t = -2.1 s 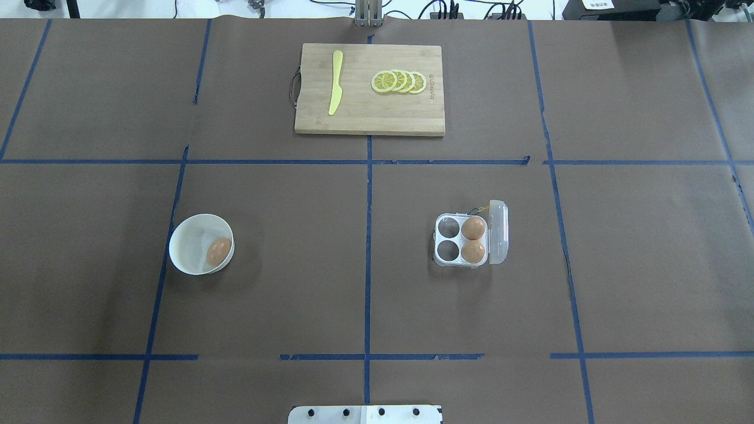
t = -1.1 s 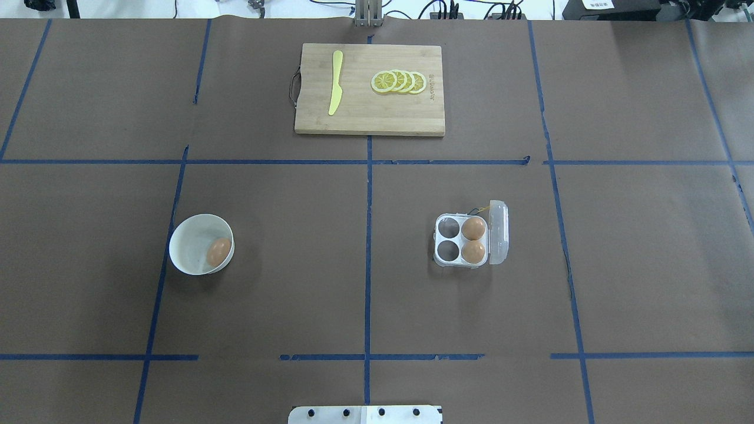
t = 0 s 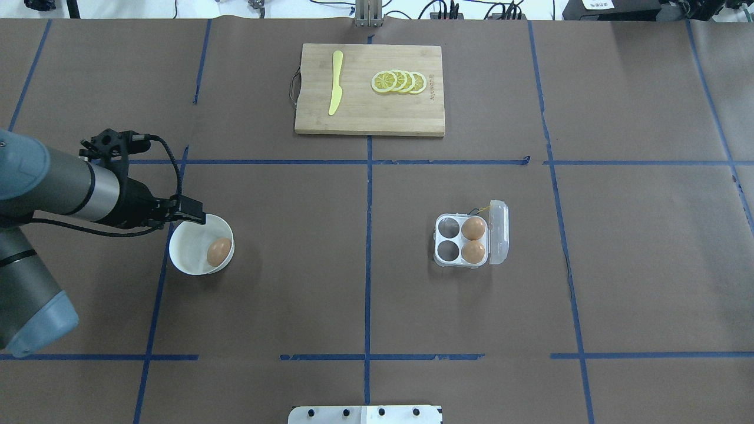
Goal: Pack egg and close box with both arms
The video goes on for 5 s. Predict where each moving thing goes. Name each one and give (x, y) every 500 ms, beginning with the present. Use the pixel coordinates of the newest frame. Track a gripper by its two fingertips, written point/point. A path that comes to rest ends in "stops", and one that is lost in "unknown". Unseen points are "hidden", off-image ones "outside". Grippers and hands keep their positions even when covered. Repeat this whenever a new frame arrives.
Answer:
brown egg: (218, 251) (218, 251) (218, 251) (218, 251) (216, 258) (212, 259) (212, 255) (211, 248) (253, 241) (336, 233) (418, 225)
robot's left gripper: (161, 223)/(201, 219) (188, 232)/(223, 229) (193, 242)/(226, 240) (196, 248)/(227, 246) (200, 255)/(231, 254) (201, 258)/(229, 257) (205, 258)/(226, 257) (203, 255)/(224, 253) (204, 233)/(225, 231) (303, 213)/(324, 208) (411, 241)/(431, 237)

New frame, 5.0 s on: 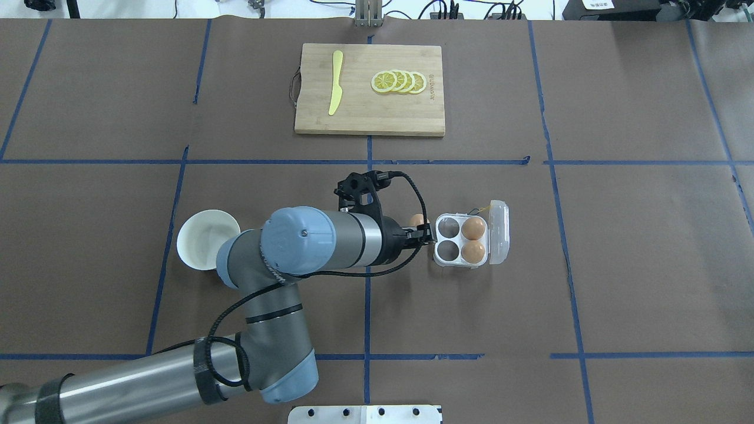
brown egg: (417, 225) (455, 222) (457, 219) (450, 225) (450, 225) (450, 225) (450, 225) hidden (452, 225) stops
robot's left gripper: (409, 240)/(430, 236) (453, 239)/(474, 235) (445, 234)/(473, 228) (412, 229)/(454, 219) (340, 186)/(386, 178) (217, 110)/(267, 106) (97, 73)/(149, 79) (36, 72)/(88, 86) outside/(23, 90) outside outside
robot's right gripper: outside outside outside outside (699, 162)/(741, 172) (583, 208)/(597, 211) (522, 235)/(522, 235) (449, 229)/(449, 229) (432, 203)/(435, 204) (506, 147)/(543, 151) (692, 133)/(744, 131)

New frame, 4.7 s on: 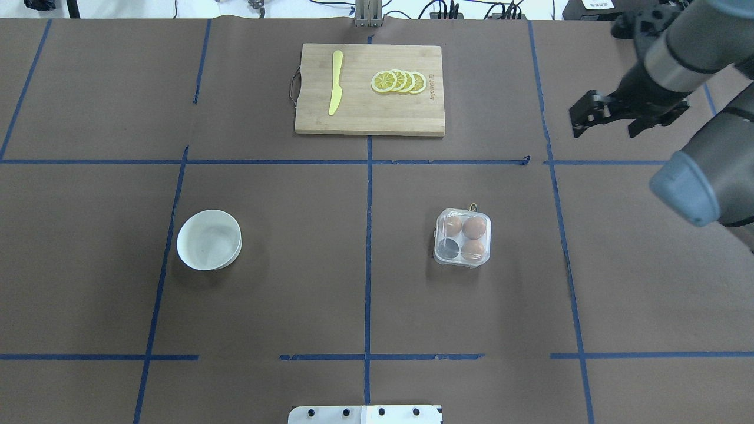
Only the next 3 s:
robot's right gripper: (578, 133)/(629, 134) outside outside outside outside outside outside

